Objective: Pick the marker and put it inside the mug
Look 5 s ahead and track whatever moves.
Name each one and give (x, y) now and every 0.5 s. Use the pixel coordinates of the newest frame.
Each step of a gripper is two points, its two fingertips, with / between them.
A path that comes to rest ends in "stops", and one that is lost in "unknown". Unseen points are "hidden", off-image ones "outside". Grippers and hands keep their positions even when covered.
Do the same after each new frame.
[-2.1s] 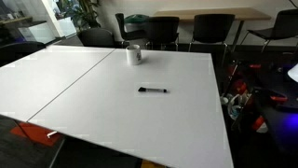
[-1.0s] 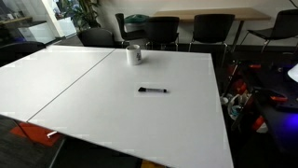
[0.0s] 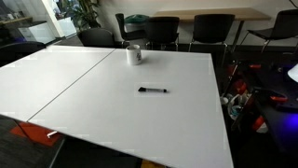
gripper: outside (199, 19)/(209, 28) (185, 47)/(192, 58) (174, 58)/(179, 71) (165, 67)/(170, 80) (159, 71)/(162, 83) (158, 73)/(160, 85) (156, 73)/(157, 85) (153, 76)/(153, 88) (152, 80)/(152, 92) (151, 84)/(150, 94)

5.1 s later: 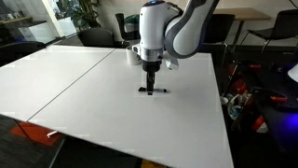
black-capped marker: (153, 90) (152, 90) (151, 91) (148, 83) (141, 70) (136, 57) (136, 44) (136, 36) (136, 28) (134, 21) (128, 21)
gripper: (150, 84)/(150, 94) (148, 88)/(147, 94) (146, 90)/(146, 93) (143, 85)/(143, 88) (137, 71)/(137, 74) (130, 54)/(129, 57) (130, 40)/(129, 43) (133, 32)/(130, 34) (134, 24)/(132, 26) (133, 14)/(130, 16) (127, 14)/(124, 15)

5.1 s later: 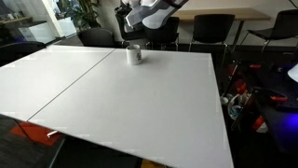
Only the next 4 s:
black-capped marker: (127, 21) (126, 19) (127, 23) (129, 29) (131, 36) (132, 44) (134, 51) stops
gripper: (127, 13)/(124, 14) (127, 7)/(124, 8) (128, 11)/(125, 12) (128, 17)/(126, 18) (129, 25)/(126, 26) (129, 30)/(126, 31) (131, 29)/(123, 32) (129, 14)/(116, 19) outside/(113, 1)

